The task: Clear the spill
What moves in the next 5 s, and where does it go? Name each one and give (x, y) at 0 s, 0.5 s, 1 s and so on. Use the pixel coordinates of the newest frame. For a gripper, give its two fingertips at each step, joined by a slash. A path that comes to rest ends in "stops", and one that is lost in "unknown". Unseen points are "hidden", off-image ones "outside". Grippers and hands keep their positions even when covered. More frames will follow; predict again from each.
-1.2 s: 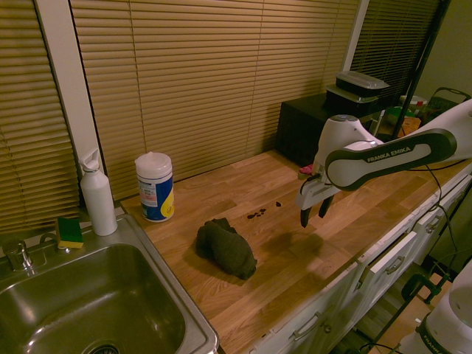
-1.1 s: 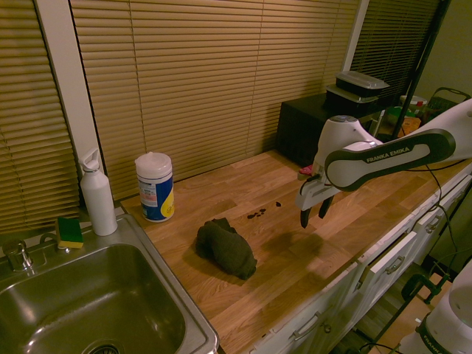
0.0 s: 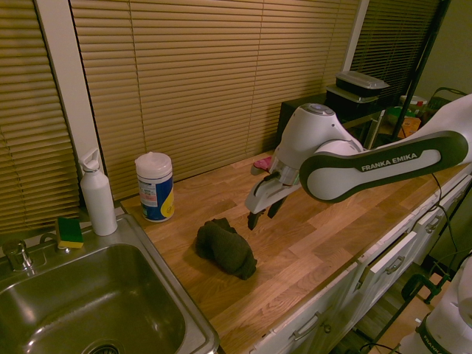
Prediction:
dark green cloth: (226, 249) (226, 249) (227, 249) (227, 249) (230, 247) (236, 240) (247, 224) (265, 208) (281, 196) (277, 201) (250, 224)
gripper: (271, 214)/(253, 226) (242, 226)/(222, 240) (233, 233)/(213, 248) (233, 231)/(212, 245) (232, 233)/(217, 243) (240, 223)/(225, 232) (247, 213)/(243, 215) (267, 195)/(263, 197) (290, 184)/(286, 185) (278, 189)/(274, 190) (252, 208)/(247, 210)

